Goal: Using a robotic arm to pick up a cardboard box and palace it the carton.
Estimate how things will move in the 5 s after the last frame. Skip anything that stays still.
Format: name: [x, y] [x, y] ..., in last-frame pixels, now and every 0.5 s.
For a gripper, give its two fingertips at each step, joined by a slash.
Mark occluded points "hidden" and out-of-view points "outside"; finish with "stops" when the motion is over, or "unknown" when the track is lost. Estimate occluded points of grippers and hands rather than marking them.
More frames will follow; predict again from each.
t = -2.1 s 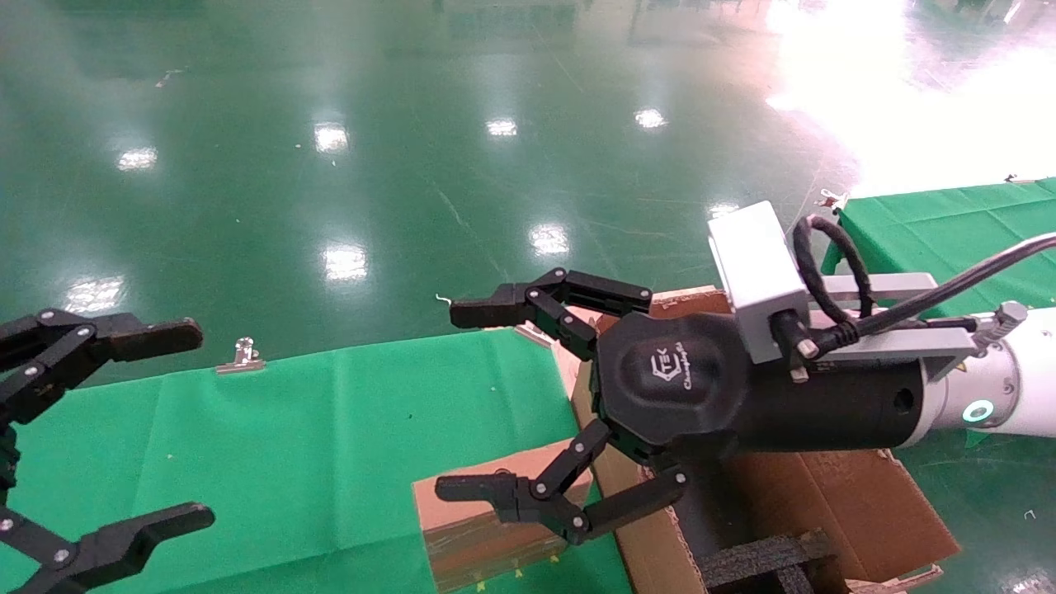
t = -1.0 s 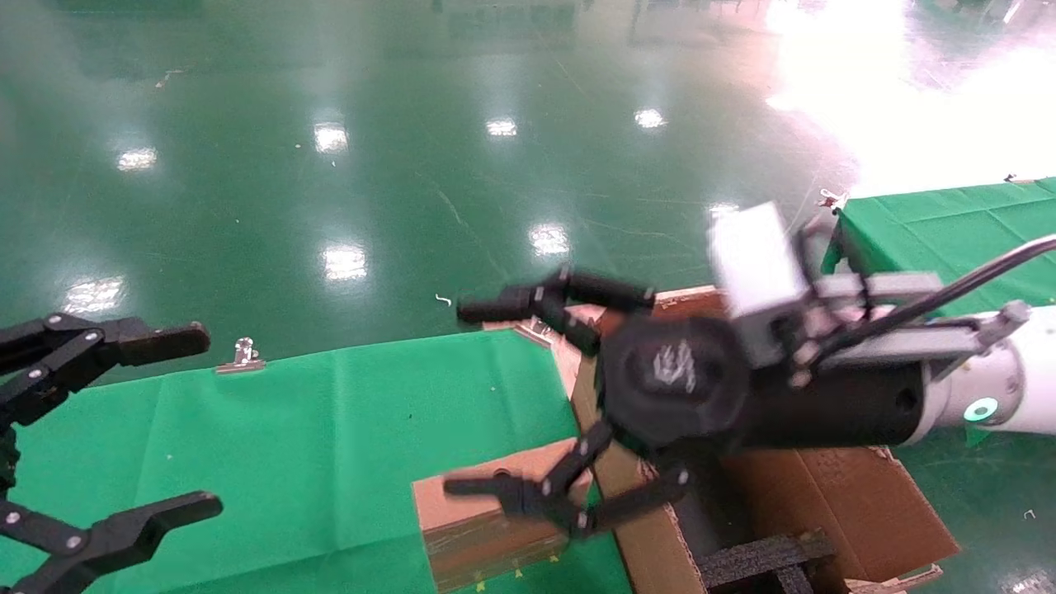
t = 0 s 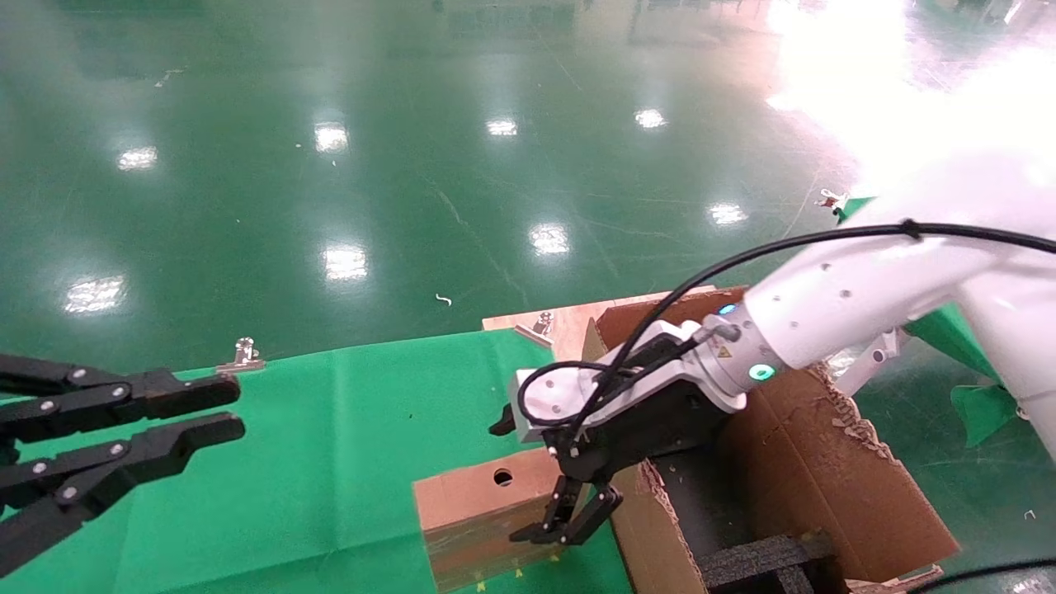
small brown cardboard box: [500, 516] [500, 516] [500, 516] [501, 519] [501, 508] [488, 406] [604, 334] [711, 289] [785, 348] [777, 368] [804, 366]
robot's left gripper: [110, 466]/[108, 423] [112, 449]/[111, 438] [111, 460]/[109, 428] [99, 497]/[95, 400] [74, 537]/[71, 379] [63, 550]/[62, 373] stops
robot's right gripper: [516, 528]/[499, 443] [548, 527]/[519, 452] [554, 526]/[524, 455] [548, 524]/[523, 465] [536, 510]/[523, 478] [528, 380]/[521, 356] [579, 260]/[574, 236] [759, 281]/[757, 258] [819, 333]/[819, 310] [824, 346]/[830, 329] [853, 355]/[866, 346]

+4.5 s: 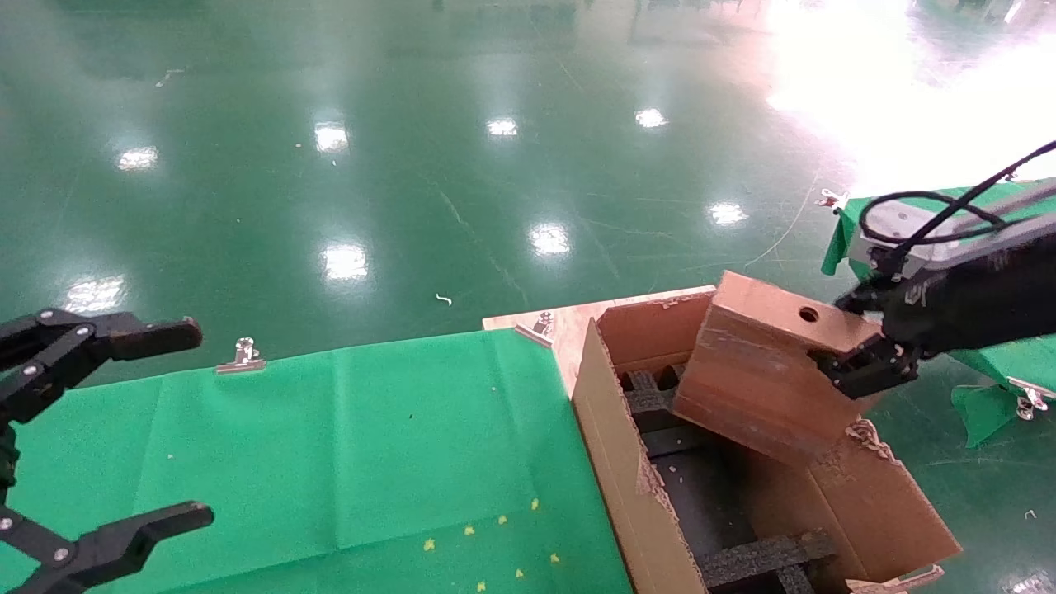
small brown cardboard box: [777, 368] [804, 366] [831, 364] [818, 381] [812, 416] [819, 429] [822, 426] [810, 426] [800, 418] [792, 430] [788, 447]
robot's right gripper: [824, 346]/[830, 329] [853, 355]/[866, 346] [858, 352]/[872, 345] [835, 362]/[850, 358] [825, 390]/[840, 387] [836, 402]/[851, 399] [836, 399]/[851, 396] [827, 399]/[841, 396] [820, 387]/[834, 385] [808, 407]/[822, 405] [795, 431]/[809, 428]

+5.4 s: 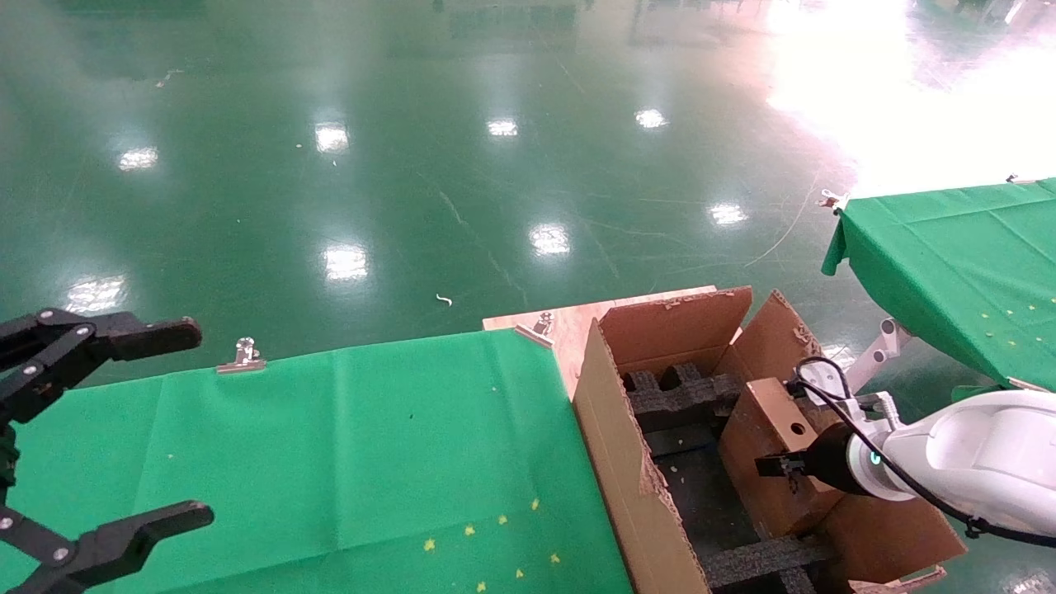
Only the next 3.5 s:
small brown cardboard box: [784, 460] [782, 470] [782, 470] [764, 467] [749, 475] stops
robot's right gripper: [787, 456]/[801, 454] [784, 479]/[797, 477] [782, 476]/[799, 473] [770, 441]/[805, 434] [693, 319]/[744, 313] [621, 261]/[676, 263] [578, 304]/[631, 296] [513, 360]/[560, 332]

